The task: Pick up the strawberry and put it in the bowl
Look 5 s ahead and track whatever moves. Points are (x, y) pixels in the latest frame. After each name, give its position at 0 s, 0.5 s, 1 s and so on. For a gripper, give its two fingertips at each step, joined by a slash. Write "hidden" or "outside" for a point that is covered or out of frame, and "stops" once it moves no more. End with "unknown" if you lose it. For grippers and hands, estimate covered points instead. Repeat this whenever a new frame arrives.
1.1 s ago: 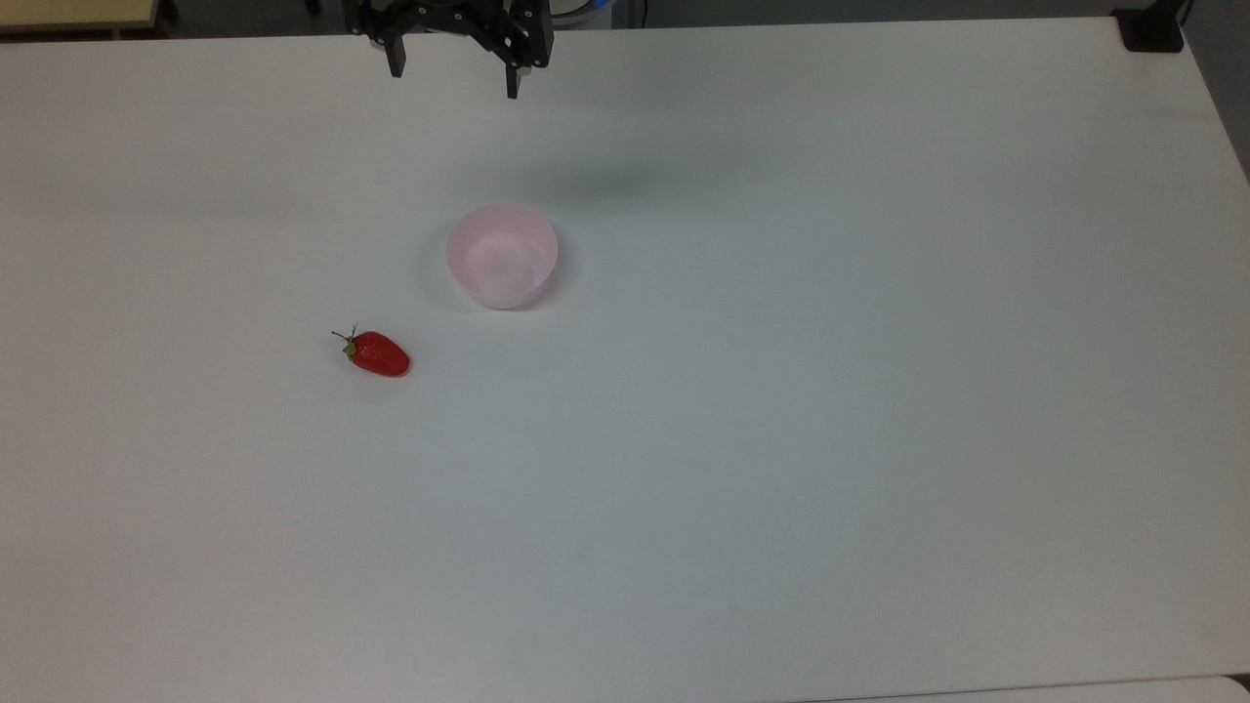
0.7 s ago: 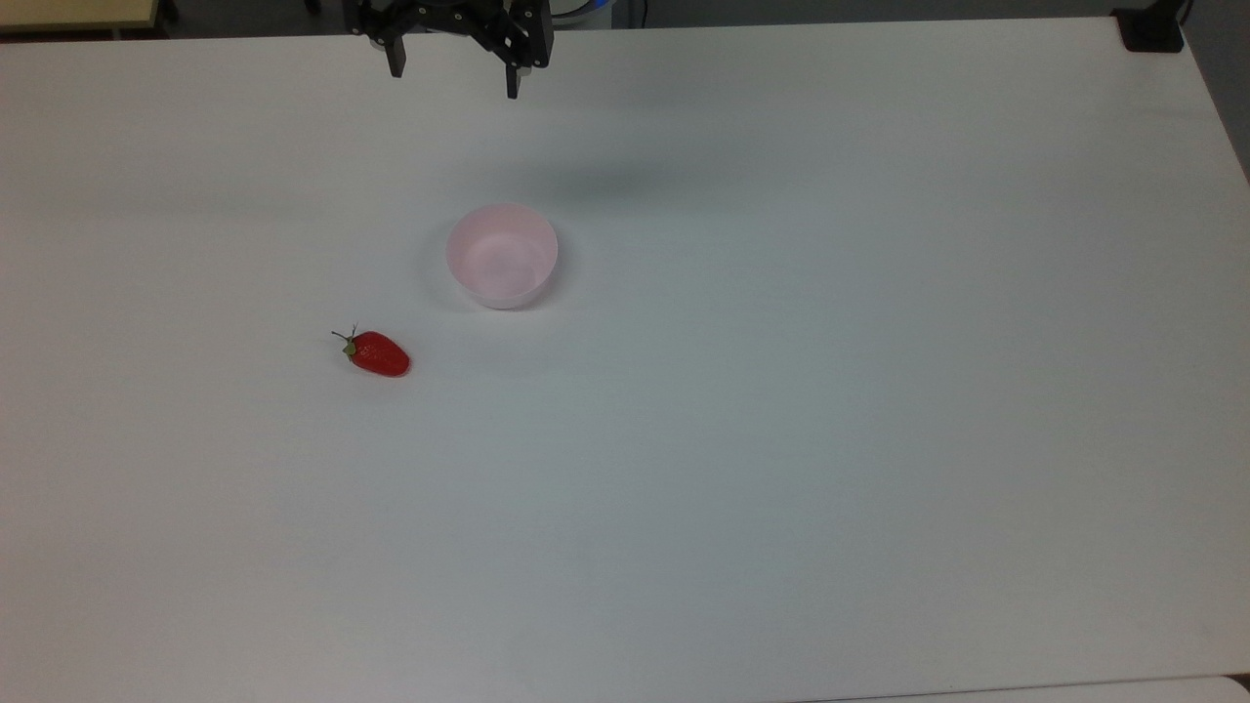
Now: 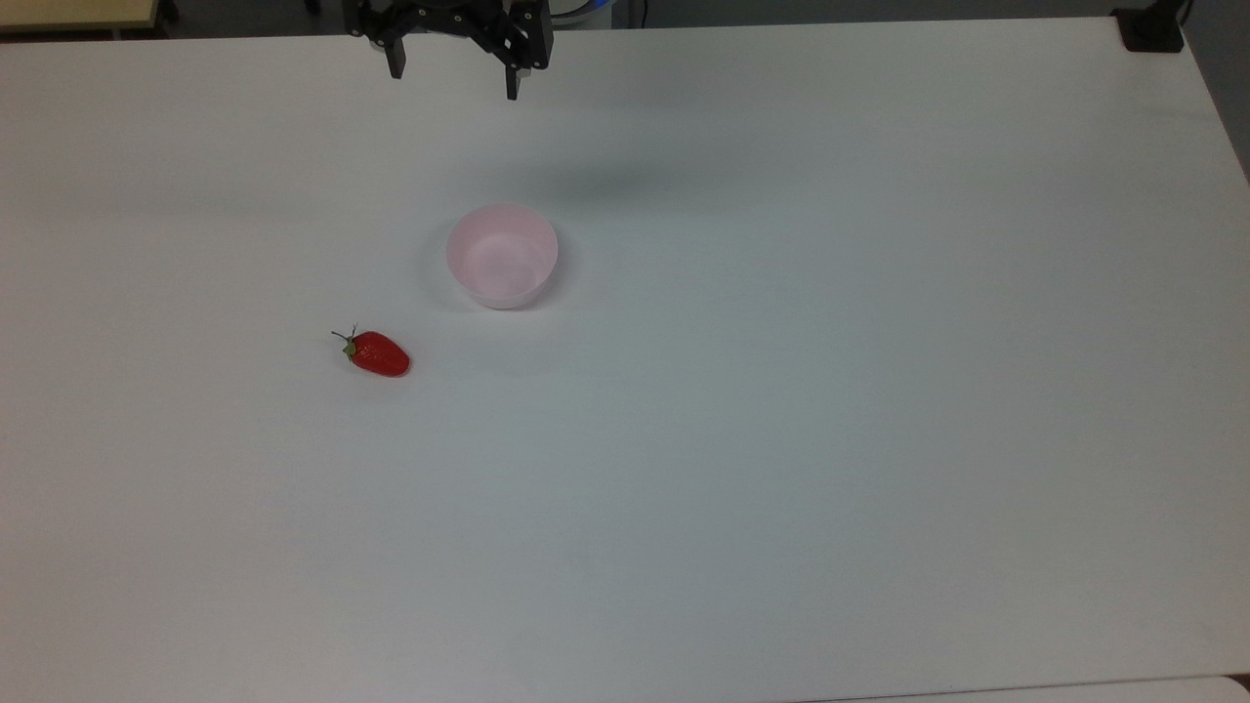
gripper: (405, 72)/(508, 92) (377, 75)/(479, 94) (331, 128)/(431, 145) (303, 181)/(401, 197) (288, 228)/(381, 244) (278, 260)/(371, 268) (290, 303)/(379, 309) (302, 345)/(390, 337) (322, 364)/(399, 341) (350, 368)/(396, 349) (355, 352)/(394, 334)

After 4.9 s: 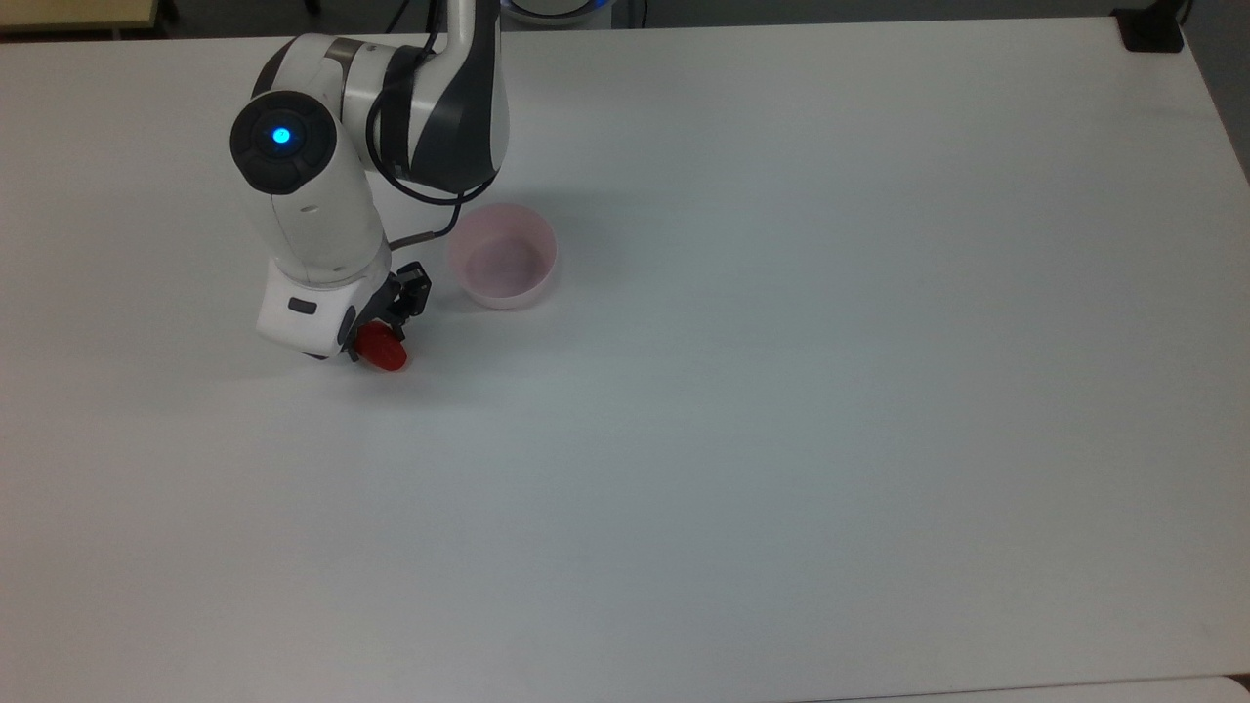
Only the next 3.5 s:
red strawberry: (379, 346) (368, 285) (444, 256) (497, 249) (502, 251) (502, 275) stops
gripper: (355, 356)/(394, 338) (345, 299)/(386, 281) (419, 259)/(462, 243) (473, 250)/(514, 235) (466, 249)/(521, 231) (437, 218)/(525, 193) (404, 128)/(507, 120) (394, 88)/(501, 99)

